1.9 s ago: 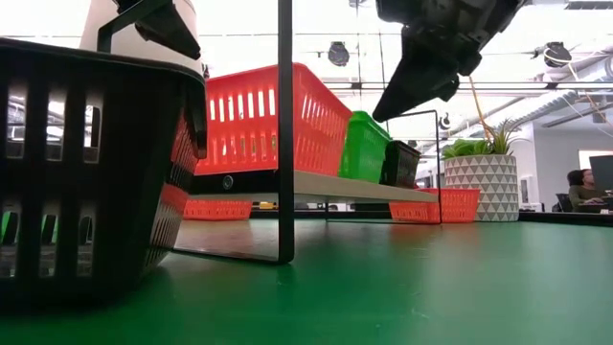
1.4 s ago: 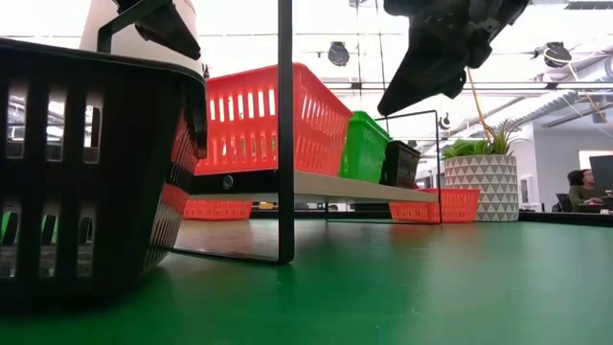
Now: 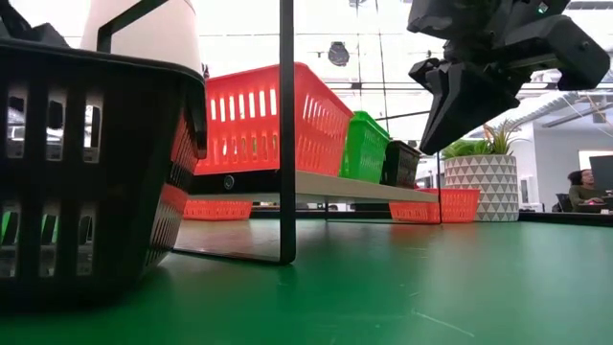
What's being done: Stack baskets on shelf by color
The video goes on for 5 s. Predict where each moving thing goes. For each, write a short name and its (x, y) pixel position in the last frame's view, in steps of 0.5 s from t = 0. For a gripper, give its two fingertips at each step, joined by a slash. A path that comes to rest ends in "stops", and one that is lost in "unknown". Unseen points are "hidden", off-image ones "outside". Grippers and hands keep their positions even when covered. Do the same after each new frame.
black metal-framed wooden shelf: (281, 171) (288, 171) (298, 171) (305, 171) (310, 171) (315, 171) (312, 172) stops
red plastic basket: (264, 123) (272, 124) (279, 125) (285, 125) (290, 125) (296, 125) (296, 127) (295, 127) (292, 132) (289, 137) (288, 138)
green plastic basket: (343, 149) (349, 149) (355, 149) (359, 149) (362, 149) (366, 150) stops
black plastic basket: (383, 165) (387, 165) (390, 166) (392, 166) stops
robot's left gripper: (75, 132)/(51, 120) (147, 145)/(145, 144) (100, 119)/(96, 117) (167, 135)/(166, 134) (172, 115)/(170, 114) (198, 129)/(198, 129) (146, 79)/(143, 77) (171, 44)/(168, 42) (180, 33)/(177, 32) (184, 46)/(182, 45) outside
robot's right gripper: (427, 148)/(427, 148) (426, 114)/(426, 114) (429, 107)/(429, 107) (427, 105)/(427, 105) (426, 105)/(426, 105) (425, 103)/(425, 103) (440, 81)/(440, 81) (401, 105)/(401, 105) (436, 84)/(436, 84) (458, 94)/(458, 94) (473, 112)/(472, 112)

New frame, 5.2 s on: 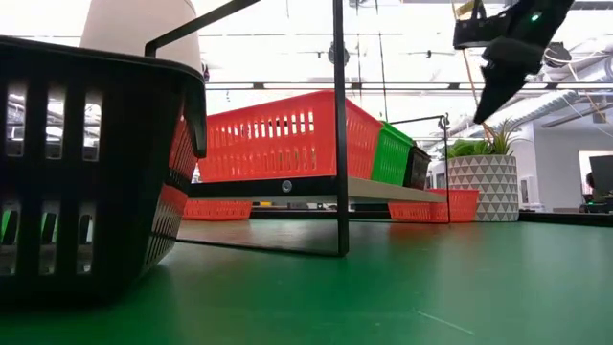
red plastic basket: (433, 205) (433, 205) (433, 205) (433, 205) (433, 205) (433, 205) (432, 205) (432, 205) (432, 205) (434, 201) (429, 189)
robot's right gripper: (477, 117)/(477, 117) (467, 159)/(467, 158) (464, 163)/(462, 161) (456, 175)/(453, 171) (448, 168)/(447, 165) (457, 176)/(455, 172) (459, 179)/(459, 175) (465, 181)/(464, 175) (467, 190)/(465, 185) (468, 189)/(467, 188) (458, 176)/(458, 176)

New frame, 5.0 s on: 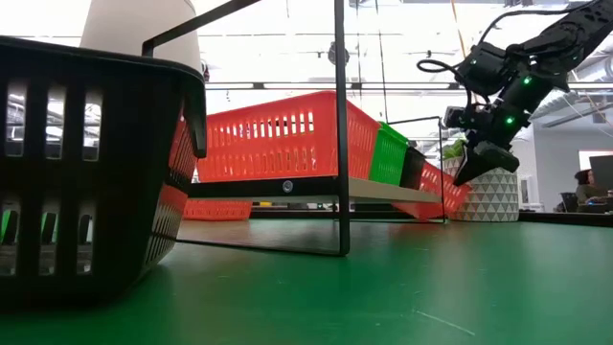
red plastic basket: (429, 189) (408, 129) (387, 69) (362, 14) (326, 0) (314, 5) (314, 17) (312, 33) (299, 64) (292, 116) (291, 127)
robot's right gripper: (458, 176)/(458, 176) (445, 132)/(445, 132) (431, 76)/(431, 76) (405, 14)/(405, 13) outside outside (399, 20)/(398, 19) (400, 29)/(399, 29) (380, 76)/(379, 76) (379, 84)/(372, 79) (371, 63)/(363, 58)

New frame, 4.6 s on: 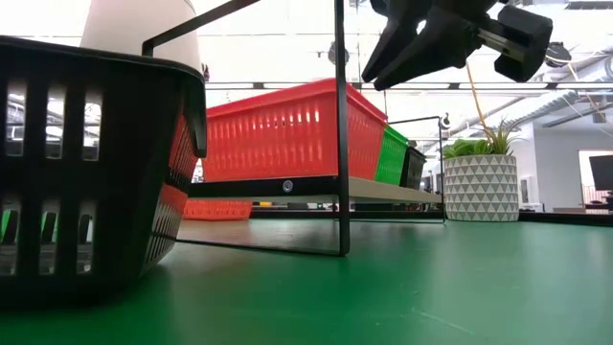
green plastic basket: (24, 209) (24, 209) (24, 209) (24, 209) (24, 209) (24, 209) (24, 209) (63, 148) (156, 87) (225, 60) (266, 47)
robot's left gripper: outside outside outside (44, 77)/(10, 67) outside outside outside outside (99, 65)/(97, 66) (200, 38)/(199, 39) (222, 34)/(222, 35)
robot's right gripper: (378, 86)/(370, 80) (375, 57)/(367, 55) (416, 30)/(408, 32) (446, 9)/(438, 13) (445, 32)/(437, 35) (442, 37)/(434, 39) (442, 37)/(434, 39) (442, 37)/(434, 39) (426, 30)/(420, 32) outside outside

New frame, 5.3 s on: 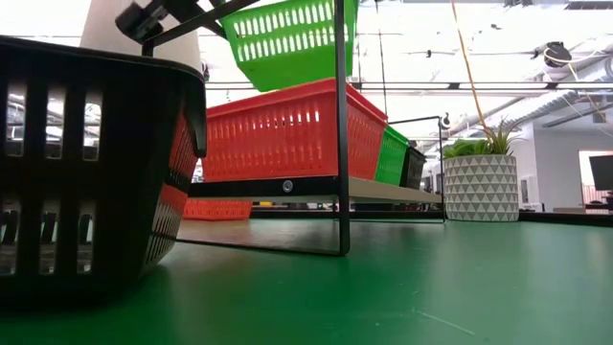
green plastic basket: (290, 39) (311, 77) (337, 92) (342, 118) (357, 144) stops
robot's left gripper: (234, 41)/(232, 43) (254, 71)/(253, 72) (276, 89)/(276, 90) (278, 105)/(275, 108) (294, 100)/(279, 112) (280, 100)/(268, 111) (262, 111)/(262, 117) (254, 128)/(255, 131) (235, 146)/(245, 149) (217, 168)/(229, 171) (220, 183)/(232, 186)
robot's right gripper: outside outside/(398, 1) outside/(433, 10) outside/(434, 11) (449, 3)/(431, 16) (428, 57)/(412, 64) (415, 63)/(405, 69) stops

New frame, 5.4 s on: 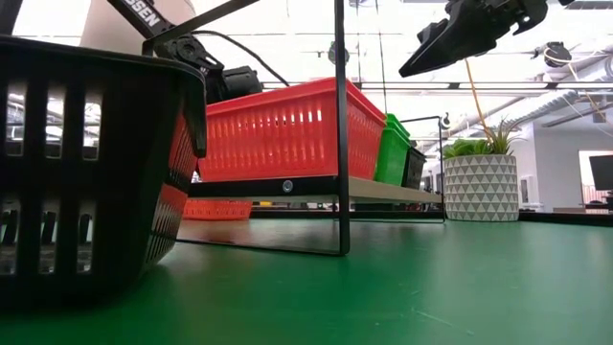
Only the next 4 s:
red plastic basket: (215, 203) (230, 195) hidden (283, 69) (283, 67) (281, 71) (278, 71) (287, 57) (300, 34)
robot's left gripper: (220, 192)/(229, 196) (235, 160)/(236, 161) (244, 89)/(244, 90) (264, 51)/(264, 52) (266, 48)/(266, 48) (265, 45)/(265, 46) (269, 32)/(269, 33) (273, 7)/(275, 14) outside
robot's right gripper: (414, 65)/(404, 70) (409, 62)/(400, 68) (379, 38)/(379, 47) (327, 5)/(331, 13) (307, 13)/(313, 16) (296, 52)/(301, 52) (295, 55)/(296, 55) (298, 43)/(298, 43) (339, 0)/(339, 0)

